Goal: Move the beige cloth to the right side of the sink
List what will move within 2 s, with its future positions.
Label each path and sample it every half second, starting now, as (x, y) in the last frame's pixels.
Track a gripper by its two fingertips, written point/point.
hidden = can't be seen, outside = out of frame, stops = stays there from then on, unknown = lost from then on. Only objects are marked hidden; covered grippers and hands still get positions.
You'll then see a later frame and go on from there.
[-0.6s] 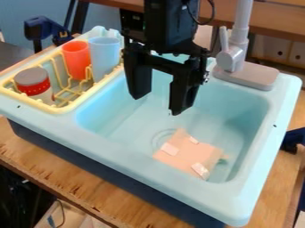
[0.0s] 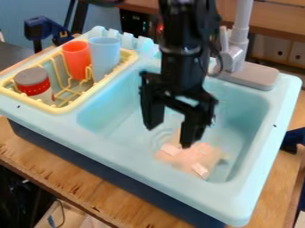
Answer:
beige cloth: (188, 156) (188, 156) (195, 154) (205, 146) (210, 140)
black robot gripper: (154, 127)/(187, 146) (164, 151)/(194, 168) (176, 150)/(206, 168) (192, 135)/(220, 152) (195, 114)/(224, 131)

